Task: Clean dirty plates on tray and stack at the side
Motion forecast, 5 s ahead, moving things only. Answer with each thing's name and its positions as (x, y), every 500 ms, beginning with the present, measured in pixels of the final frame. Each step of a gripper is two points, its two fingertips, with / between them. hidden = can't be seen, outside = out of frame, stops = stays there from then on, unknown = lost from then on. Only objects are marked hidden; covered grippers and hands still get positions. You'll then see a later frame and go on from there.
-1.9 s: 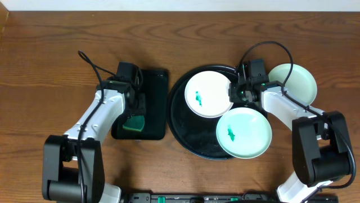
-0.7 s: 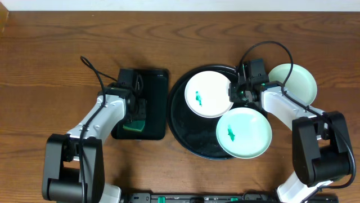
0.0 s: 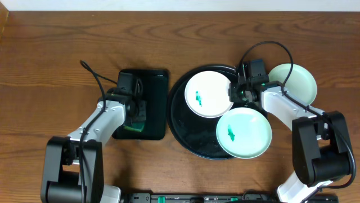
green sponge: (135, 116) (135, 112) (128, 80) (131, 76) (133, 72) (133, 74) (134, 81) stops
robot's left gripper: (134, 115)/(138, 115) (135, 112)/(137, 112) (129, 82)/(130, 82) (125, 65)/(127, 65) (131, 71)/(132, 71) (131, 72)/(133, 72) (132, 80)/(133, 79) stops
robot's right gripper: (232, 92)/(234, 92) (227, 91)/(239, 91) (221, 90)/(244, 90) (229, 90)/(236, 90) (230, 90)/(235, 90) (231, 91)/(234, 91) (233, 91)/(233, 91) (232, 92)/(232, 92) (226, 91)/(232, 92) (232, 90)/(234, 90) (232, 89)/(232, 89)

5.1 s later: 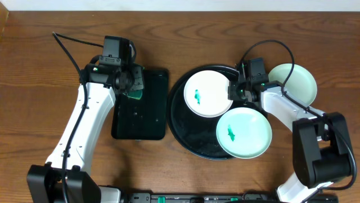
green sponge: (135, 83) (135, 83) (143, 82) (152, 80) (166, 80) (190, 85) (193, 91) (194, 93) stops
robot's left gripper: (132, 80)/(134, 80) (132, 80)/(134, 80) (126, 69)/(127, 69) (134, 71)/(135, 71) (164, 76)/(166, 76) (188, 84)/(189, 84) (189, 89)/(190, 89) (190, 91)/(191, 91) stops

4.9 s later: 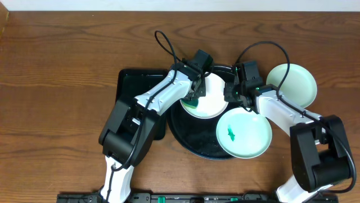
green sponge: (195, 94) (196, 94) (197, 95) (196, 93) (200, 80) (196, 85) (196, 93) (203, 91) (201, 91) stops
robot's left gripper: (191, 92)/(193, 92) (192, 92)/(193, 92) (193, 93)/(194, 93) (194, 92)/(196, 92) (202, 74)/(203, 74) (195, 83)/(196, 83) (195, 92)/(196, 92) (205, 89)/(206, 89) (203, 79)/(204, 79) (195, 88)/(196, 88) (193, 89)/(194, 89)

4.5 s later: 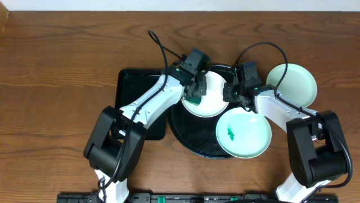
green sponge: (198, 90) (199, 93) (200, 95) (206, 96) (205, 91) (193, 85) (192, 87) (196, 90) (200, 91) (201, 89) (197, 92)
robot's left gripper: (195, 88)/(196, 88) (193, 89)/(194, 89) (197, 94)/(198, 94) (213, 95)/(214, 95) (204, 89)/(205, 89) (190, 81)/(191, 81) (190, 86)/(191, 86) (195, 88)/(197, 88) (204, 92)/(205, 91) (199, 86)/(201, 86) (194, 90)/(196, 90)

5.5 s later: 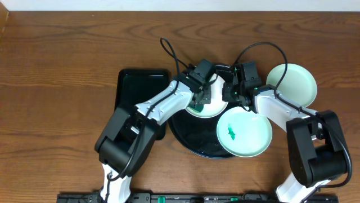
green sponge: (200, 99) (208, 101) (199, 90) (191, 86) (192, 90) (207, 100) (208, 100) (199, 93) (196, 93) (203, 99) (202, 91)
robot's left gripper: (200, 97)/(201, 97) (213, 100)/(214, 100) (204, 92)/(205, 92) (187, 83)/(188, 83) (188, 89)/(190, 88) (211, 99)/(212, 99) (204, 95)/(205, 95) (191, 84)/(192, 84) (191, 91)/(193, 91) (206, 98)/(207, 98) (205, 94)/(206, 94)

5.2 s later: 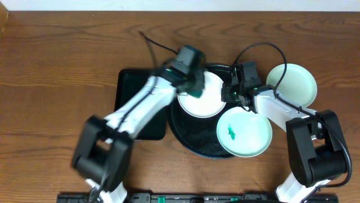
green sponge: (197, 83) (159, 79) (148, 91) (136, 103) stops
robot's left gripper: (195, 79)/(196, 79) (155, 77)/(156, 77) (136, 89)/(138, 89) (135, 102)/(136, 102) (134, 105)/(137, 105) (132, 104)/(139, 103) (113, 83)/(123, 80) (92, 89)/(105, 81) (89, 93)/(108, 81) stops

